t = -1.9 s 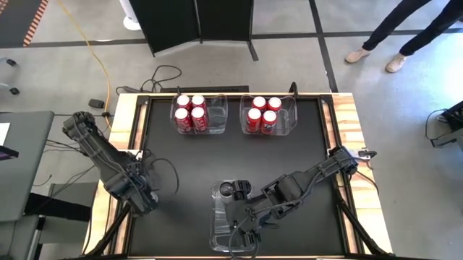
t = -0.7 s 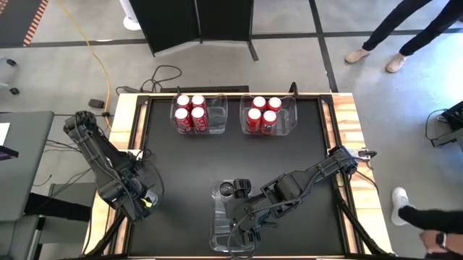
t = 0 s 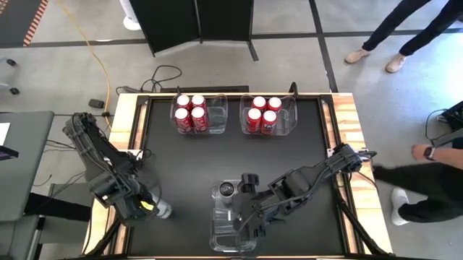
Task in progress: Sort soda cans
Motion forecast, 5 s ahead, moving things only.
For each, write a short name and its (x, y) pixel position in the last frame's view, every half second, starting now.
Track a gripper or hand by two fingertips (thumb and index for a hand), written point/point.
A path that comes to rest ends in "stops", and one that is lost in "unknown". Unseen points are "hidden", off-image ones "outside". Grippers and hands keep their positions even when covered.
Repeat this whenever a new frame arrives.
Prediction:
silver soda can: (160, 207) (201, 207) (216, 207) (224, 207) hidden hidden hidden hidden hidden hidden hidden
hand on the left: (416, 155)/(412, 150) (389, 121)/(384, 118) (377, 108)/(371, 105) (372, 80)/(367, 78) (365, 60)/(359, 57) (341, 31)/(336, 30) (333, 29)/(327, 30) (339, 33)/(333, 35) (352, 31)/(346, 32) (360, 35)/(353, 36) (359, 49)/(353, 49)
robot's left gripper: (142, 196)/(150, 207) (184, 196)/(189, 211) (209, 198)/(213, 214) (216, 194)/(221, 210) (217, 198)/(222, 213) (219, 202)/(225, 216) (219, 201)/(226, 215) (224, 202)/(230, 218) (220, 198)/(226, 214) (213, 198)/(220, 216) (213, 220)/(223, 235)
robot's right gripper: (236, 222)/(234, 203) (251, 207)/(251, 188) (265, 212)/(266, 192) (270, 219)/(271, 200) (274, 225)/(275, 205) (272, 223)/(276, 206) (266, 216)/(275, 202) (261, 214)/(270, 201) (260, 213)/(270, 201) (260, 211)/(270, 199) (270, 197)/(280, 184)

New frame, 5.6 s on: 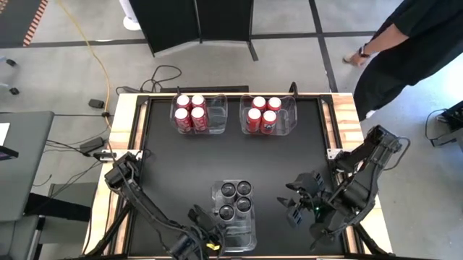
hand on the left: (359, 65)/(352, 64) (350, 66)/(344, 66) (358, 65)/(352, 64) (370, 62)/(364, 61) (380, 39)/(375, 38) (403, 43)/(399, 40) (428, 109)/(422, 108) (424, 133)/(418, 131) (418, 142)/(412, 140) (410, 130)/(405, 127) (410, 72)/(405, 69)
robot's left gripper: (219, 215)/(228, 227) (221, 210)/(229, 220) (218, 211)/(226, 221) (220, 207)/(228, 216) (215, 214)/(223, 224) (192, 174)/(201, 182) (193, 135)/(193, 136) (207, 128)/(207, 128) (217, 116)/(221, 119) (223, 117)/(227, 121) (222, 120)/(226, 124)
robot's right gripper: (277, 198)/(286, 186) (274, 206)/(283, 193) (267, 221)/(275, 207) (267, 224)/(274, 210) (275, 210)/(283, 195) (264, 165)/(269, 157) (239, 126)/(239, 125) (238, 107)/(238, 107) (254, 93)/(254, 93) (265, 91)/(265, 91) (265, 93)/(265, 93)

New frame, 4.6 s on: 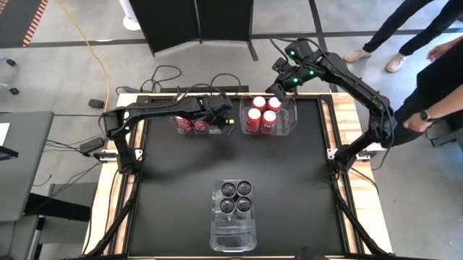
clear plastic bin: (199, 114) (199, 114) (199, 114) (199, 114) (199, 114) (198, 117) (196, 123) (194, 130) stops
dark red soda can: (185, 108) (185, 108) (185, 108) (185, 108) (185, 108) (184, 110) (182, 115) (179, 121) stops
dark red soda can: hidden hidden (200, 108) (200, 108) (200, 108) (198, 110) (196, 115) (193, 121) stops
dark red soda can: (183, 121) (183, 121) (183, 121) (183, 121) (183, 121) (182, 123) (180, 128) (176, 134) stops
dark red soda can: (200, 120) (200, 120) (200, 120) (200, 120) (200, 120) (198, 123) (196, 128) (192, 135) stops
hand on the left: (409, 128)/(404, 125) (410, 58)/(406, 55) (450, 19)/(446, 14) (450, 30)/(446, 26) (447, 42)/(443, 37) (441, 53)/(437, 49) (434, 65)/(430, 61) (448, 94)/(443, 89) outside outside outside
robot's left gripper: (225, 117)/(229, 121) (223, 120)/(226, 124) (221, 126)/(224, 129) (222, 118)/(226, 125) (223, 120)/(225, 125) (222, 129)/(222, 129) (218, 140)/(219, 140) (212, 147)/(212, 148) (209, 148)/(211, 154) (189, 146)/(194, 148) (173, 141)/(177, 141)
robot's right gripper: (265, 91)/(265, 91) (265, 93)/(265, 93) (264, 93)/(264, 93) (264, 93)/(264, 93) (264, 96)/(264, 96) (263, 97)/(263, 97) (262, 100)/(262, 100) (259, 104)/(259, 104) (258, 104)/(258, 103) (258, 108)/(259, 108) (254, 102)/(254, 101)

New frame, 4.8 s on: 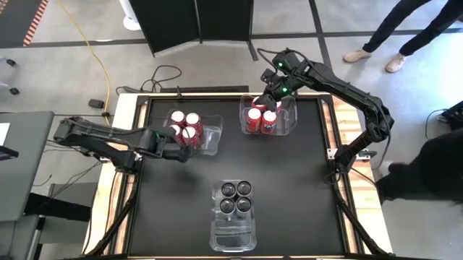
dark red soda can: (179, 123) (179, 123) (179, 123) (179, 123) (179, 123) (179, 123) (179, 123) (179, 122) (187, 116) (192, 113) (192, 112)
dark red soda can: (194, 125) (194, 125) (194, 125) (194, 125) (194, 125) (194, 125) (194, 125) (194, 124) (200, 121) stops
dark red soda can: (176, 136) (176, 136) (176, 136) (176, 136) (176, 136) (176, 136) (176, 136) (175, 135) (179, 128) (182, 123) (182, 123)
robot's left gripper: (180, 151)/(183, 151) (161, 126)/(164, 126) (161, 116)/(167, 117) (166, 116)/(169, 117) (171, 111)/(173, 111) (175, 108)/(175, 108) (164, 111)/(170, 113) (171, 115)/(172, 115) (181, 105)/(181, 105) (189, 99)/(190, 100) (181, 91)/(188, 93)
robot's right gripper: (254, 104)/(254, 104) (254, 101)/(254, 101) (257, 100)/(257, 100) (261, 99)/(261, 99) (264, 95)/(264, 94) (266, 95)/(266, 94) (267, 92)/(267, 92) (267, 93)/(267, 93) (267, 94)/(267, 94) (261, 97)/(262, 97) (261, 97)/(261, 97)

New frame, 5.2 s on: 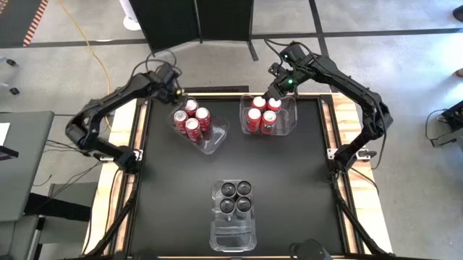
clear plastic bin: (198, 128) (198, 128) (200, 127) (204, 122) (206, 118) (202, 117) stops
dark red soda can: (192, 112) (192, 112) (194, 111) (200, 106) (206, 101) stops
dark red soda can: (203, 119) (203, 119) (204, 118) (209, 114) (213, 111) (211, 113) stops
dark red soda can: (182, 123) (182, 123) (184, 121) (189, 115) (194, 108) stops
dark red soda can: (194, 130) (194, 130) (194, 129) (198, 124) (201, 118) (197, 116) stops
robot's left gripper: (174, 96)/(181, 98) (166, 115)/(172, 116) (170, 115)/(172, 116) (175, 106)/(175, 106) (184, 96)/(185, 96) (186, 89)/(186, 90) (182, 81)/(186, 84) (203, 111)/(205, 113) (201, 133)/(201, 133) (191, 139)/(192, 139) (181, 130)/(181, 130)
robot's right gripper: (261, 97)/(261, 97) (261, 95)/(262, 95) (262, 96)/(262, 96) (262, 97)/(263, 97) (265, 100)/(265, 100) (263, 98)/(263, 98) (269, 96)/(270, 96) (276, 96)/(276, 95) (275, 97)/(275, 97) (275, 98)/(275, 98) (280, 100)/(281, 99)

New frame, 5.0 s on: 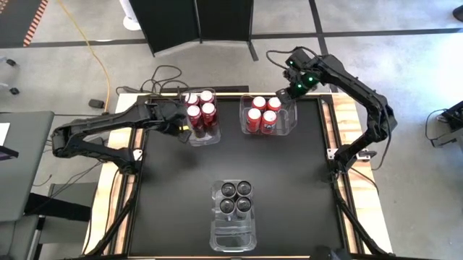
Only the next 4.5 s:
clear plastic bin: (268, 116) (268, 116) (267, 116) (255, 121) (247, 120) (247, 120) (244, 120) (238, 120) (234, 118) (231, 118)
orange Fanta can: (258, 108) (258, 108) (258, 108) (250, 110) (245, 109) (245, 109) (244, 110) (242, 110) stops
orange Fanta can: (273, 109) (273, 109) (273, 110) (264, 118) (255, 119) (255, 119) (253, 121) (245, 122) (240, 122) (238, 122)
orange Fanta can: (253, 121) (253, 121) (252, 121) (239, 118) (231, 114) (231, 114) (230, 113) (228, 109) (226, 105) (225, 104)
orange Fanta can: (268, 123) (268, 123) (268, 123) (251, 127) (240, 125) (240, 125) (237, 125) (229, 121) (225, 118) (223, 116)
robot's left gripper: (181, 130)/(181, 130) (197, 120)/(197, 120) (197, 118)/(197, 118) (196, 119)/(197, 119) (198, 118)/(198, 118) (196, 122)/(196, 122) (194, 125)/(194, 125) (193, 126)/(193, 126) (190, 132)/(190, 132) (189, 132)/(189, 132)
robot's right gripper: (280, 100)/(281, 99) (300, 107)/(301, 107) (295, 121)/(295, 121) (279, 136)/(279, 136) (251, 140)/(251, 140) (268, 125)/(268, 125) (273, 124)/(274, 124) (262, 133)/(262, 133) (251, 135)/(251, 135) (255, 125)/(256, 125)

